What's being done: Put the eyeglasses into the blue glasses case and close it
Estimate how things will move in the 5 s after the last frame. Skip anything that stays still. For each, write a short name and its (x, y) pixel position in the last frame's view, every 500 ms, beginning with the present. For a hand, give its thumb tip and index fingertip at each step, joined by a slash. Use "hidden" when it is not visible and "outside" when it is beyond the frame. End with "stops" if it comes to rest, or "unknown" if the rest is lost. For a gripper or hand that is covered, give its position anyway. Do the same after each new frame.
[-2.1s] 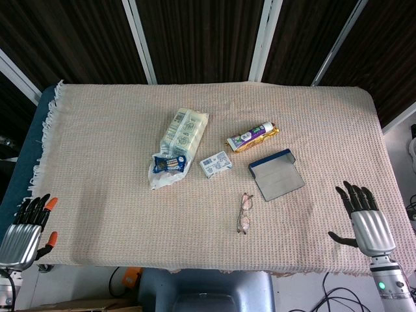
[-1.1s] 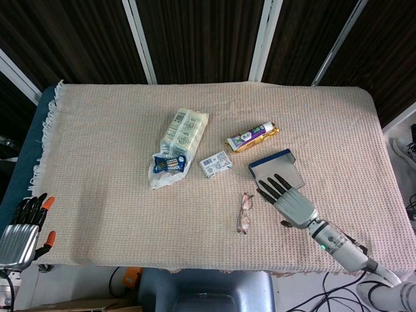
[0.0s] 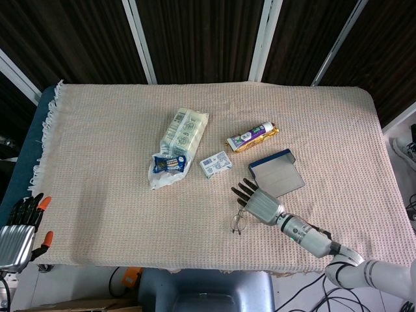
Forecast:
wire-frame eyeglasses: (242, 214) (246, 217) (250, 221) (251, 222) (251, 222) (251, 221) (250, 219) (253, 209) (269, 185) (276, 174) (269, 173)
right robot hand: (250, 214)/(238, 201) (256, 213)/(245, 203) (264, 220)/(255, 209) (260, 227)/(246, 208) (251, 223)/(241, 208) (250, 223)/(241, 211) (248, 218)/(243, 211) (252, 208)/(247, 201) (269, 186)/(264, 178) (276, 175)/(271, 167) (269, 173)/(264, 166)

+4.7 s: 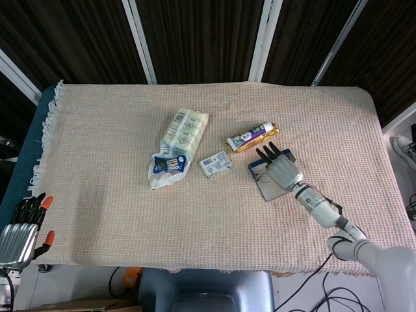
wire-frame eyeglasses: (272, 174) (267, 172) (268, 171) (268, 171) (268, 171) (267, 170) stops
right robot hand: (272, 175)/(266, 168) (267, 172)/(262, 165) (268, 170)/(260, 158) (270, 168)/(261, 152) (266, 166)/(257, 153) (264, 166)/(256, 154) (263, 167)/(255, 154) (274, 182)/(265, 164) (284, 198)/(276, 176) (284, 201)/(279, 182) (281, 197)/(276, 181)

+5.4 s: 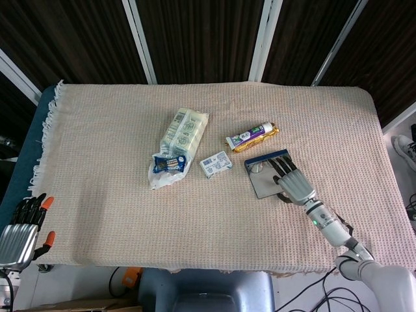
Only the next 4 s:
wire-frame eyeglasses: (264, 165) (262, 157) (263, 158) (270, 173) (274, 189) hidden hidden hidden hidden
blue glasses case: (271, 173) (265, 162) (265, 160) (272, 176) (278, 191) (281, 190) (282, 188) stops
right robot hand: (278, 194)/(274, 179) (271, 179)/(268, 166) (268, 174)/(266, 163) (272, 189)/(269, 178) (279, 203)/(275, 190) (285, 194)/(282, 180) (287, 186)/(284, 169) (292, 188)/(284, 161) (295, 190)/(286, 158)

